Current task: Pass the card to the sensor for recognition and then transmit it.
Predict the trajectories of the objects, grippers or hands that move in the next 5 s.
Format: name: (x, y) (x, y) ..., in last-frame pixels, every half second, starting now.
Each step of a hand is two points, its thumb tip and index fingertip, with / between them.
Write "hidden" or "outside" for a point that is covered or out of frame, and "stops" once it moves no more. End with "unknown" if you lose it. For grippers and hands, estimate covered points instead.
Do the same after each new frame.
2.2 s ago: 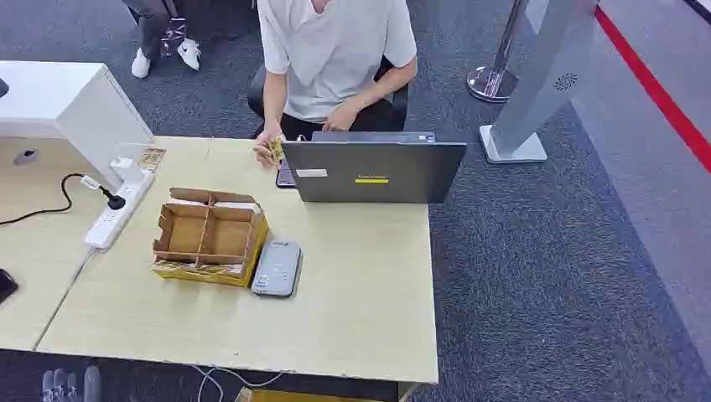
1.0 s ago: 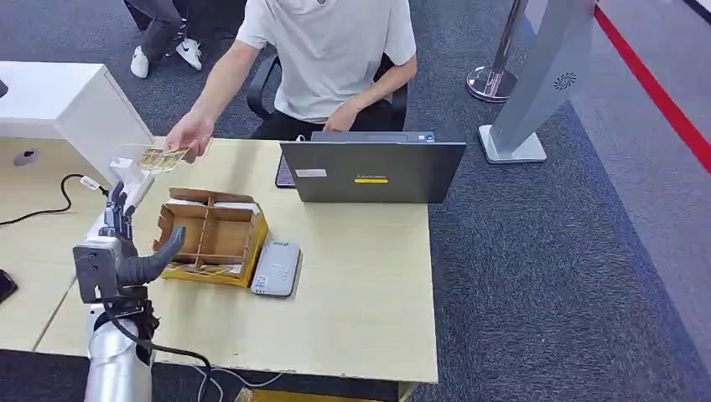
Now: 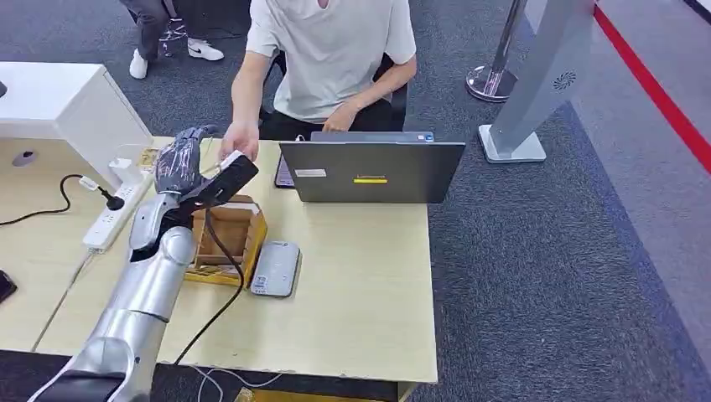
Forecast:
yellow printed card: (216, 168) (211, 115) (234, 138) (270, 174) (277, 198) (278, 220) (279, 248) hidden hidden (245, 143) (238, 139)
robot hand: (220, 170)/(216, 130) (207, 120)/(206, 104) (231, 146)/(234, 133) (267, 186)/(276, 176) (275, 208)/(284, 196) (275, 224)/(283, 212) (276, 250)/(284, 237) (279, 236)/(289, 224) (268, 192)/(278, 180) (243, 145)/(248, 125) (237, 158)/(241, 125)
human hand on the left: (223, 155)/(232, 162) (221, 121)/(218, 134) (269, 142)/(270, 155) (271, 144)/(276, 156) (271, 144)/(278, 156) (272, 143)/(279, 155) (272, 143)/(279, 154) (267, 141)/(277, 152) (249, 139)/(263, 149) (231, 135)/(242, 143) (241, 132)/(245, 142)
human hand on the right: (327, 122)/(323, 131) (327, 122)/(323, 131) (323, 122)/(322, 131) (317, 121)/(320, 130) stops

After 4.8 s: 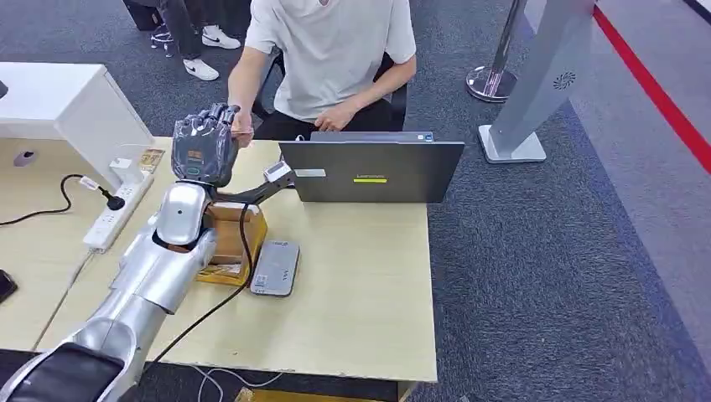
yellow printed card: (238, 133) (238, 147) (239, 161) (240, 174) stops
robot hand: (234, 137)/(237, 108) (240, 189)/(247, 151) (246, 242)/(257, 195) (252, 294)/(268, 239) (233, 289)/(244, 232) (223, 287)/(231, 229) (219, 287)/(224, 229) (216, 283)/(220, 226) (213, 281)/(217, 225) (210, 278)/(211, 228) (206, 274)/(207, 236)
human hand on the left: (237, 130)/(240, 140) (248, 135)/(253, 145) (260, 140)/(266, 151) (271, 144)/(279, 157) stops

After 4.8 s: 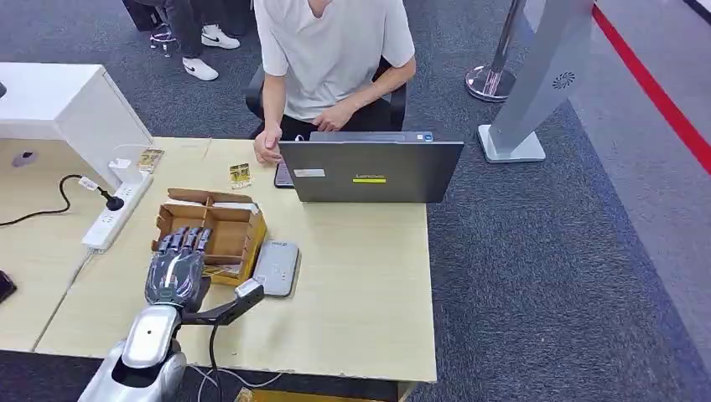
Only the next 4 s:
yellow printed card: (207, 269) (210, 267) (215, 246) (213, 205) (200, 142) (196, 128) (195, 167) (193, 187) (203, 209)
robot hand: (208, 276)/(208, 230) (204, 271)/(206, 246) (203, 250)/(205, 232) (200, 210)/(200, 193) (191, 147)/(190, 127) (189, 120)/(182, 83) (185, 156)/(169, 86) (172, 184)/(152, 101) outside
human hand on the left: (271, 145)/(279, 158) (270, 145)/(279, 158) (261, 145)/(271, 157) (244, 137)/(250, 148) (217, 118)/(215, 127) (203, 127)/(196, 137) (198, 161)/(198, 174) (190, 180)/(192, 189) (194, 200)/(187, 205)

